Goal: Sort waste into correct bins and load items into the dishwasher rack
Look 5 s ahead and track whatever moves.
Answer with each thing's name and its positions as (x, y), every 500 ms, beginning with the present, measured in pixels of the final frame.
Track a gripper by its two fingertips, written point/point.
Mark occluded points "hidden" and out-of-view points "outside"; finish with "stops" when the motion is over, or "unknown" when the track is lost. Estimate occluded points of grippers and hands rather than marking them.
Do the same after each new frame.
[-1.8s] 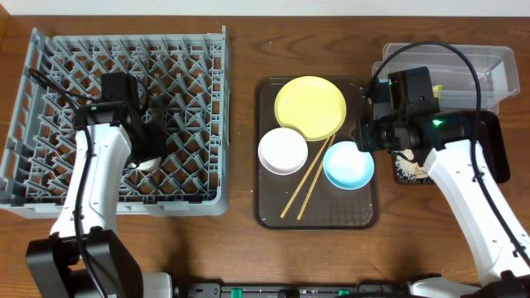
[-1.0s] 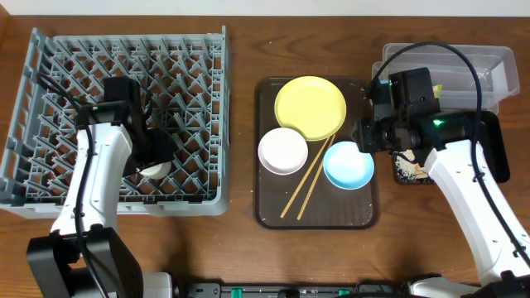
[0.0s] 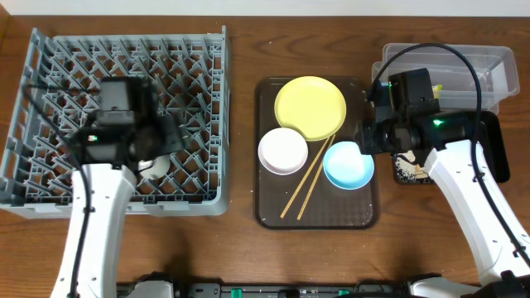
pale pink bowl: (282, 151) (282, 151) (282, 151) (282, 151) (258, 132) (234, 114) (210, 99) (185, 95) (160, 92) (155, 94) (157, 99)
left gripper: (147, 157)/(176, 137) (253, 147)/(264, 124) (292, 154)/(311, 152) (297, 159)/(311, 163) (269, 138)/(281, 139) (240, 117)/(251, 116) (211, 99)/(220, 96) (180, 95)/(188, 89) (149, 90)/(155, 83) (142, 91)/(149, 84) (143, 94)/(150, 87)
right gripper: (356, 135)/(360, 147) (364, 136)/(366, 147) (396, 133)/(393, 147) stops

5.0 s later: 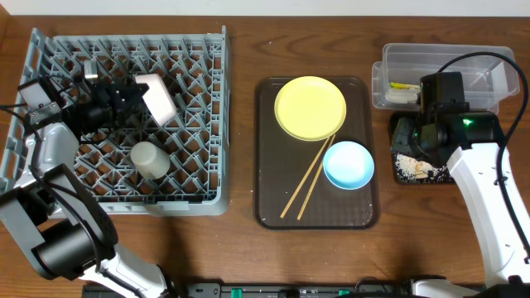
pale pink bowl: (157, 99) (154, 102) (155, 109) (155, 117) stops
light blue bowl: (348, 165) (348, 165) (348, 165) (348, 165) (348, 165) (348, 165) (348, 165) (342, 165) (334, 166) (326, 167) (325, 167)
wooden chopstick: (305, 177) (305, 177) (305, 177) (305, 177) (305, 177) (305, 177) (305, 177) (302, 174) (298, 171) (294, 168) (293, 167)
wooden chopstick: (316, 177) (316, 177) (316, 177) (316, 177) (316, 177) (316, 177) (316, 177) (312, 174) (306, 171) (300, 168) (299, 167)
left gripper: (143, 94)/(150, 87) (141, 99)/(148, 92) (141, 106)/(151, 92) (142, 113)/(154, 91) (181, 127)/(194, 105) (245, 144)/(258, 128) (309, 162)/(323, 152) (313, 164)/(328, 154) (303, 163)/(318, 150) (293, 162)/(309, 146) (315, 172)/(336, 169)
right gripper: (395, 135)/(393, 148) (395, 135)/(393, 148) (395, 135)/(393, 148) (396, 135)/(393, 148) (403, 136)/(400, 149) (416, 138)/(412, 151) (428, 140)/(423, 154) stops

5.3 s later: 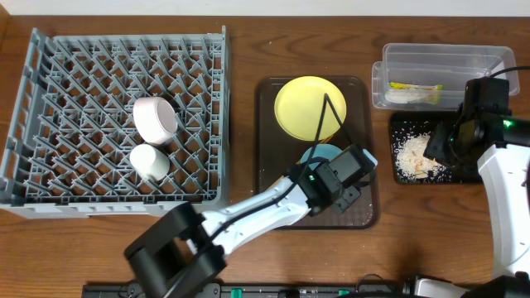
light blue bowl: (325, 167) (322, 164) (318, 159) (252, 108) (185, 56) (171, 39) (186, 55) (185, 60) (181, 65) (180, 73) (178, 79)
left gripper: (334, 180)/(357, 187) (334, 176)/(348, 183) (335, 172)/(344, 177) (263, 118)/(271, 117) (190, 63)/(198, 56) (174, 35)/(179, 28) (189, 47)/(195, 40) (188, 54)/(194, 47) (175, 61)/(184, 47) (161, 71)/(171, 46) (142, 79)/(153, 49)

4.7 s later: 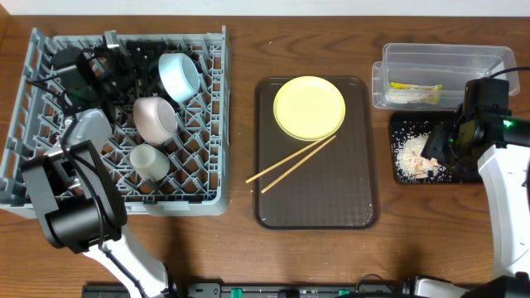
wooden chopstick: (287, 160) (287, 160) (287, 160) (287, 160) (287, 160) (287, 160) (287, 160) (287, 160) (284, 158) (279, 147) (243, 131)
yellow plate: (309, 108) (309, 108) (309, 108) (309, 108) (309, 108) (309, 108) (309, 108) (309, 108) (307, 107) (299, 94) (296, 104)
left gripper: (155, 74)/(166, 46) (133, 82)/(144, 51) (140, 95)/(152, 69) (191, 117)/(203, 105) (241, 138)/(255, 141) (273, 152)/(287, 163) (276, 154)/(287, 164) (279, 156)/(287, 165) (279, 156)/(285, 163) (276, 147)/(280, 151) (240, 134)/(245, 136)

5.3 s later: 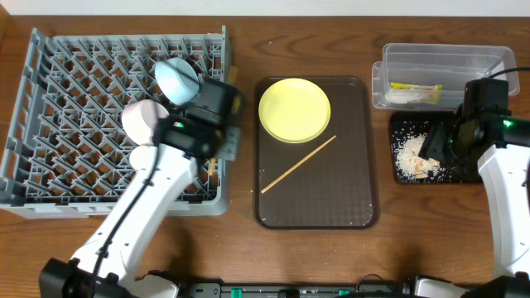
wooden chopstick: (222, 121) (217, 126) (216, 134) (219, 141) stops
wooden chopstick: (298, 164) (298, 164) (298, 164) (298, 164) (298, 164) (299, 165) (305, 172) (315, 176) (278, 135) (232, 109) (212, 114)
left gripper: (218, 126)/(224, 127) (213, 129)/(219, 130) (213, 128)/(223, 130) (241, 136)/(255, 141) (293, 158)/(304, 169) (296, 161)/(305, 170) (303, 168)/(309, 172) (314, 173)/(319, 177) (274, 138)/(280, 141) (227, 117)/(234, 118) (216, 114)/(224, 116)

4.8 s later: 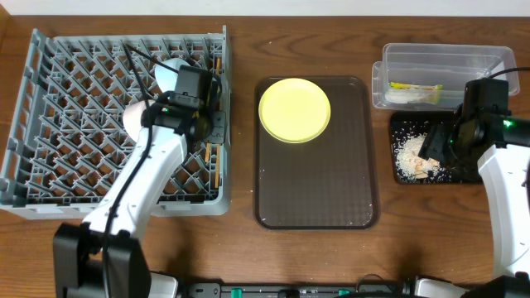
wooden chopstick: (213, 109) (212, 121) (211, 133) (210, 137) stops
yellow plate: (294, 110) (294, 110) (294, 110) (294, 110) (294, 110) (294, 110) (262, 98) (229, 86) (209, 77) (211, 83) (205, 93)
left gripper: (209, 118)/(215, 119) (227, 107)/(238, 110) (245, 97)/(260, 101) (301, 99)/(319, 106) (319, 121)/(336, 128) (317, 125)/(329, 132) (280, 105)/(291, 108) (243, 84)/(254, 83) (212, 70)/(220, 65) (201, 72)/(208, 66) (200, 79)/(206, 74)

